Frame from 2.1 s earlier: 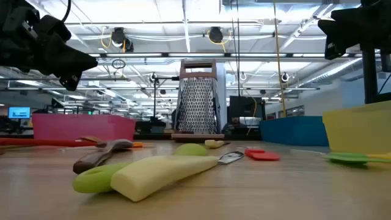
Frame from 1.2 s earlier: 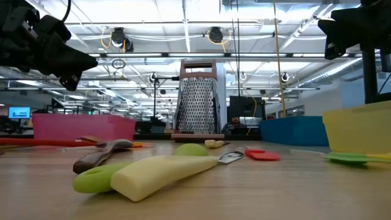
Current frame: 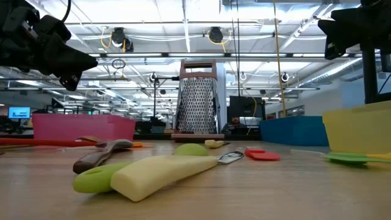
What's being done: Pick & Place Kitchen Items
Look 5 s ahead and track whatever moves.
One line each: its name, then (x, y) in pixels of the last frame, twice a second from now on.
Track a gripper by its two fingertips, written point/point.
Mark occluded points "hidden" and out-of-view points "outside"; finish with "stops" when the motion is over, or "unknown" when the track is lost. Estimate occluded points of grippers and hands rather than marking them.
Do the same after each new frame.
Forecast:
robot's left gripper: (97, 64)/(95, 61) (97, 64)/(95, 61) (97, 64)/(95, 61) (97, 64)/(95, 61) (97, 64)/(95, 61) (97, 64)/(95, 61) (100, 59)/(99, 56) (103, 43)/(101, 41) (100, 18)/(99, 16) (118, 21)/(115, 15) (125, 38)/(122, 32)
robot's right gripper: (331, 18)/(320, 26) (331, 18)/(320, 26) (331, 19)/(320, 26) (331, 18)/(320, 26) (331, 19)/(320, 26) (331, 18)/(320, 26) (334, 8)/(323, 14) (329, 13)/(319, 18) (318, 3)/(309, 11) outside/(296, 6) outside/(272, 2)

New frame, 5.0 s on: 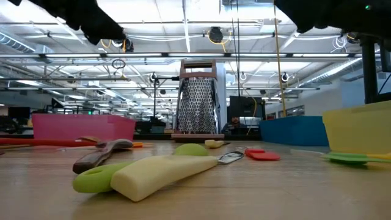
red spatula: (38, 142) (38, 142) (38, 142) (38, 142) (41, 141) (51, 135) (48, 137) (44, 139) stops
wooden spoon: (48, 144) (48, 144) (48, 144) (48, 144) (49, 143) (56, 140) (54, 141) (52, 143) stops
robot's left gripper: (125, 38)/(122, 32) (80, 92)/(78, 89) (50, 120)/(47, 120) (32, 141)/(29, 144) (30, 148)/(28, 149) (47, 142)/(46, 142) (45, 143)/(44, 143) (39, 149)/(38, 150) (41, 149)/(39, 150) (42, 147)/(40, 148) (43, 146)/(40, 148)
robot's right gripper: outside/(272, 2) (242, 27)/(243, 33) (234, 45)/(237, 51) (234, 44)/(237, 50) (234, 44)/(237, 50) (234, 47)/(237, 53) (234, 49)/(237, 56) stops

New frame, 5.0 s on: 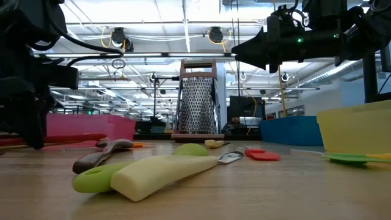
red spatula: (43, 140) (44, 140) (46, 137) (48, 136) (49, 138) (49, 140) (53, 132) (76, 95) (88, 75) (84, 88) (79, 102)
robot's left gripper: (43, 146)/(40, 148) (46, 145)/(43, 147) (48, 144)/(44, 145) (55, 134)/(54, 134) (74, 127)/(71, 127) (83, 128)/(78, 131) (83, 144)/(79, 147) (106, 105)/(104, 106) (123, 83)/(122, 84) (104, 103)/(101, 104) (91, 129)/(85, 130)

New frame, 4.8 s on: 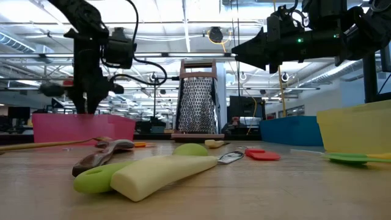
wooden spoon: (54, 144) (54, 144) (54, 144) (54, 144) (54, 144) (54, 144) (54, 144) (54, 144) (54, 144) (56, 143) (74, 127)
robot's left gripper: (86, 121)/(82, 121) (100, 132)/(95, 134) (95, 137)/(88, 139) (106, 134)/(101, 136) (111, 127)/(103, 132) (123, 103)/(116, 108) (111, 86)/(109, 84) (62, 131)/(61, 132) (59, 149)/(59, 151) (66, 148)/(66, 149) (91, 130)/(91, 130)
robot's right gripper: (234, 51)/(237, 57) (234, 51)/(237, 58) (234, 50)/(237, 57) (234, 50)/(237, 57) (234, 47)/(237, 55) (234, 47)/(237, 55) (234, 45)/(237, 52) (235, 38)/(239, 45) (235, 41)/(238, 47) (235, 44)/(238, 50) (235, 44)/(238, 50)

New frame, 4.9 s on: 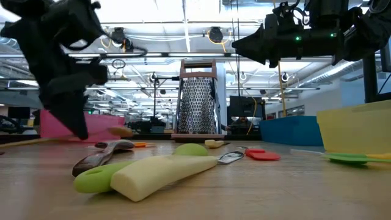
wooden spoon: (70, 136) (92, 89) (87, 87) (92, 108) hidden hidden hidden hidden hidden hidden hidden
robot's left gripper: (86, 138)/(86, 138) (102, 91)/(102, 91) (95, 87)/(96, 87) (96, 110)/(97, 110) (85, 131)/(86, 131) (93, 135)/(94, 136) (93, 130)/(99, 131) (130, 88)/(133, 86) (129, 90)/(132, 87) (106, 136)/(110, 134) (110, 147)/(127, 138)
robot's right gripper: (234, 44)/(238, 50) (234, 45)/(238, 51) (234, 46)/(238, 51) (234, 56)/(238, 60) (234, 52)/(238, 56) stops

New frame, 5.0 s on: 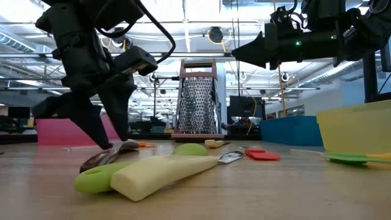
dark brown utensil: (109, 155) (119, 150) (120, 149) (114, 149) (112, 130) (114, 98) (114, 78) hidden hidden hidden hidden
small orange spatula with clear handle: (114, 146) (125, 145) (130, 145) stops
robot's left gripper: (110, 147)/(127, 138) (120, 146)/(131, 142) (132, 138)/(142, 135) (128, 149)/(139, 148) (134, 148)/(137, 148) (147, 87)/(148, 86) (117, 85)/(119, 85) (101, 113)/(103, 114) (99, 129)/(101, 130) (96, 129)/(103, 133) (117, 104)/(124, 104)
robot's right gripper: (234, 52)/(238, 56) (234, 55)/(238, 59) (235, 63)/(239, 67) (238, 68)/(241, 72) (240, 73)/(243, 78) (241, 79)/(245, 84) (242, 81)/(245, 86) stops

